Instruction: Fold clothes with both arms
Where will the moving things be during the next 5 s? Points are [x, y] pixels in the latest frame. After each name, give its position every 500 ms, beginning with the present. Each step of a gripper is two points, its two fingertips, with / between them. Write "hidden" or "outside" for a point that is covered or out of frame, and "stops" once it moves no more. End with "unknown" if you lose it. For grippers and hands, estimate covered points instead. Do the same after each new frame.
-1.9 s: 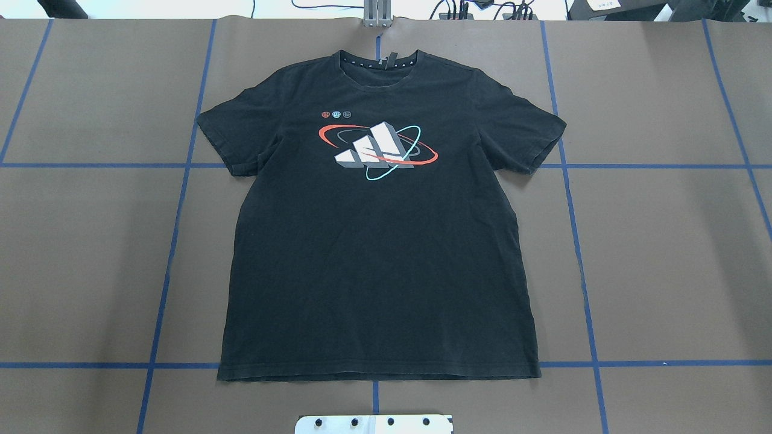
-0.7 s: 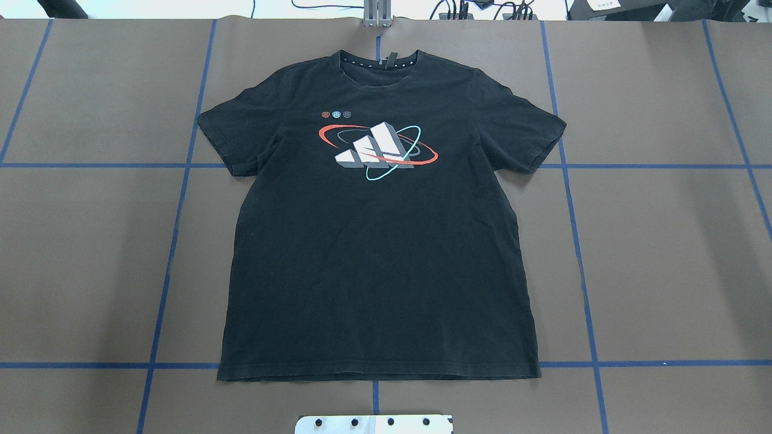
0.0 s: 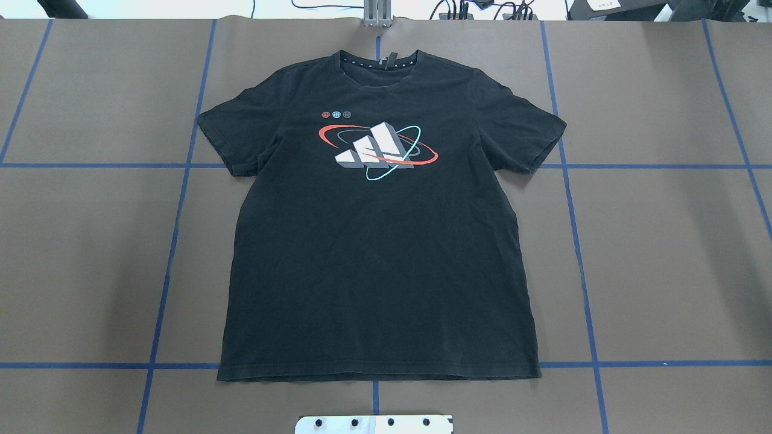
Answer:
robot's right gripper: outside outside [668, 93]/[712, 81] [567, 98]/[608, 90] [550, 111]/[587, 103] [550, 122]/[576, 115] [552, 124]/[568, 120] [559, 120]/[559, 120] [533, 96]/[533, 96] [463, 90]/[463, 90] [422, 112]/[423, 112]

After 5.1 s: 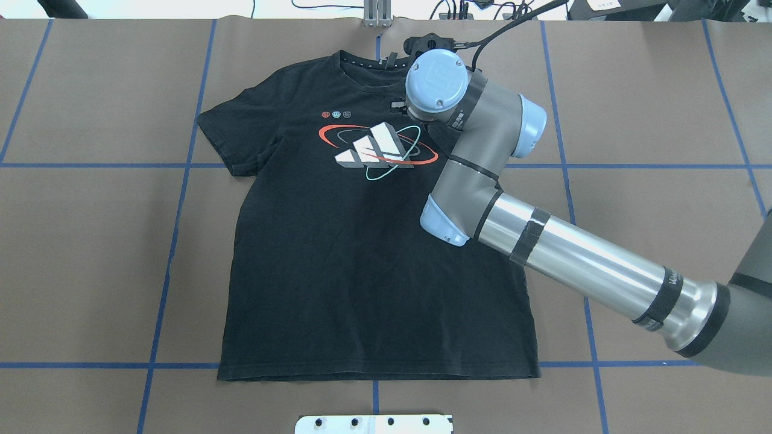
robot's left gripper: outside outside/[20, 58] [80, 52]/[120, 60] [149, 84]/[185, 83] [178, 111]/[208, 108] [187, 119]/[210, 119] [193, 115]/[212, 115] [190, 112]/[209, 113] [194, 113]/[210, 113] [196, 116]/[211, 116] [201, 116]/[205, 117]
robot's right gripper: [418, 117]/[419, 117] [393, 115]/[425, 116] [446, 105]/[492, 105] [545, 103]/[591, 95] [592, 110]/[636, 100] stops

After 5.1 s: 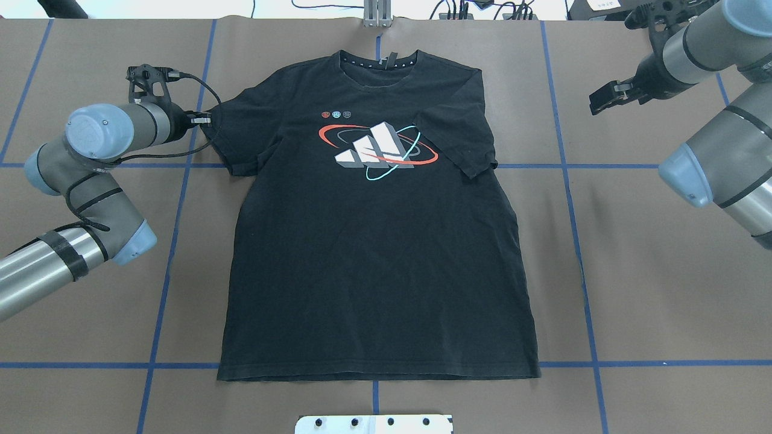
robot's left gripper: [203, 116]/[203, 116] [215, 103]/[216, 103] [258, 83]/[258, 83] [306, 95]/[306, 95] [320, 107]/[320, 107] [316, 108]/[317, 108] [298, 107]/[328, 103] [254, 136]/[298, 135] [222, 214]/[265, 217] [202, 317]/[246, 319] [201, 368]/[244, 366]
robot's right gripper: [593, 110]/[637, 100] [592, 110]/[636, 100] [592, 109]/[636, 99] [591, 108]/[635, 99] [590, 108]/[634, 98] [587, 109]/[630, 101] [561, 106]/[606, 102] [501, 152]/[548, 154] [495, 249]/[544, 252] [507, 297]/[557, 298] [508, 300]/[557, 300]

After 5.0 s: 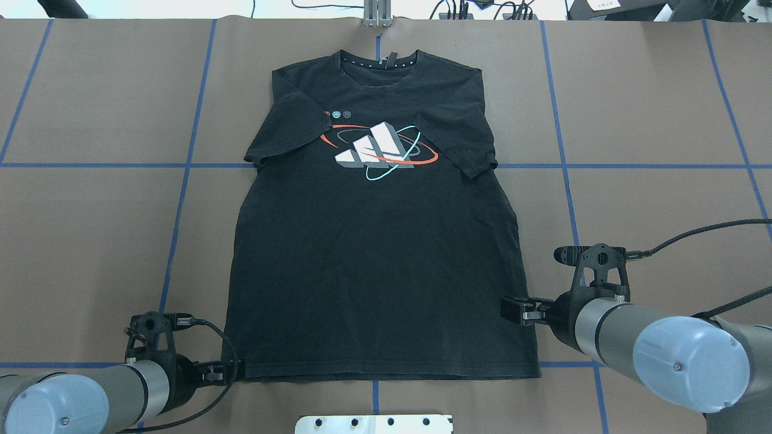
robot's left gripper: [201, 367]/[244, 366] [223, 374]/[241, 373] [226, 374]/[234, 373] [230, 371]/[231, 371] [231, 366]/[232, 366] [230, 359]/[231, 358] stops
robot's right gripper: [508, 300]/[558, 300] [507, 300]/[557, 300] [508, 300]/[558, 300] [516, 306]/[566, 306] [526, 328]/[574, 328] [523, 354]/[565, 354] [525, 375]/[554, 374] [533, 377]/[550, 376] [532, 379]/[547, 378] [533, 380]/[545, 380] [537, 371]/[537, 371]

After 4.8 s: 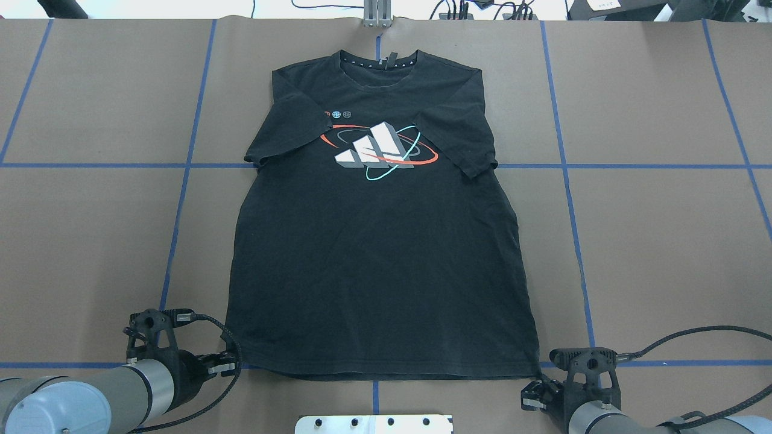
black printed t-shirt: [378, 224] [376, 233] [368, 279] [368, 282] [366, 243] [366, 212] [372, 203] stops
robot's left gripper: [231, 355]/[232, 355] [224, 369]/[225, 369] [197, 410]/[198, 410] [205, 366]/[206, 366] [215, 231]/[216, 231] [212, 152]/[214, 152] [224, 121]/[225, 121] [236, 121]/[237, 121] [242, 124]/[243, 124] [249, 121]/[250, 121] [231, 125]/[260, 128]
robot's right gripper: [539, 378]/[539, 378] [532, 362]/[532, 362] outside [537, 394]/[537, 394] [497, 274]/[497, 274] [528, 194]/[528, 194] [535, 149]/[535, 149] [533, 140]/[533, 140] [519, 138]/[519, 138] [517, 132]/[517, 132] [507, 121]/[521, 124]

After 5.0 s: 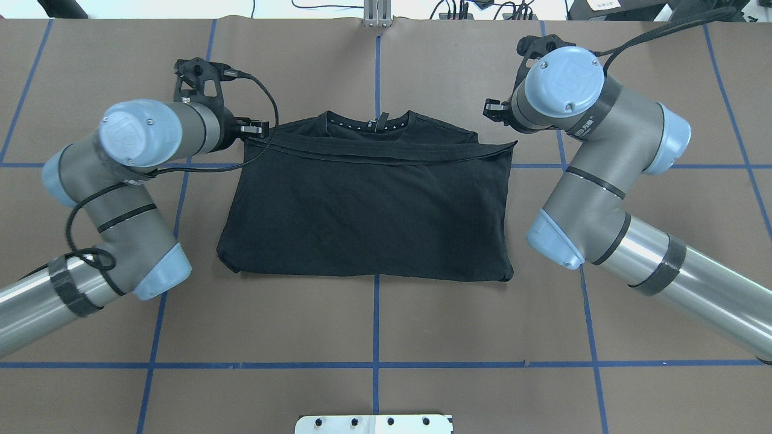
black printed t-shirt: [370, 200] [370, 200] [370, 200] [370, 200] [370, 200] [351, 198] [316, 192] [296, 179] [283, 164] [276, 156] [276, 156]
robot's left gripper: [233, 124]/[261, 127] [189, 156]/[232, 164] [198, 208]/[239, 212] [217, 247]/[253, 247] [236, 256]/[247, 256] [213, 226]/[214, 226] [161, 141]/[162, 141] [173, 73]/[175, 73] [151, 48]/[168, 53] [116, 52]/[156, 67] [114, 53]/[155, 67]
robot's right gripper: [508, 122]/[519, 124] [503, 122]/[547, 127] [502, 123]/[550, 128] [502, 124]/[550, 128] [502, 124]/[550, 128] [499, 126]/[546, 131] [490, 135]/[537, 139] [483, 140]/[530, 144] [455, 146]/[501, 152] [388, 155]/[431, 168] [372, 174]/[410, 188]

